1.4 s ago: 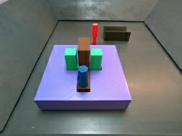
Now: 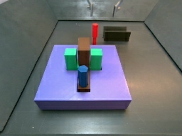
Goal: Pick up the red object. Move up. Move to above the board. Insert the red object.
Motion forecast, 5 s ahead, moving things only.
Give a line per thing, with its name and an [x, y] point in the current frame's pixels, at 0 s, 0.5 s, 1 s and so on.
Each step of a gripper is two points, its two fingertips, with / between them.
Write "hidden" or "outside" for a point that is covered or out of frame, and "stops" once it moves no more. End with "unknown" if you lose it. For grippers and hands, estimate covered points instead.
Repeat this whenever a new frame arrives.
red peg: [95, 34] [95, 34] [95, 34] [95, 34] [96, 34] [96, 33] [96, 32] [96, 29] [96, 6] hidden hidden
gripper: [112, 17]/[92, 16] [108, 25]/[88, 24] [106, 30]/[87, 29] [106, 31]/[86, 29] [100, 31]/[91, 30] [101, 30]/[93, 30] [101, 29]/[92, 28] [101, 27]/[92, 26] outside outside outside

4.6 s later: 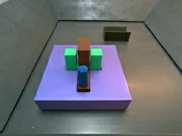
red peg: hidden hidden [86, 0] [86, 3] [84, 14] [84, 26] [84, 33] [84, 34] stops
gripper: outside outside outside outside [91, 3]/[77, 3] [90, 21]/[77, 20] [90, 28]/[78, 27] [90, 28]/[78, 28] [91, 29]/[79, 28] [92, 29]/[80, 28] [91, 30]/[79, 29]

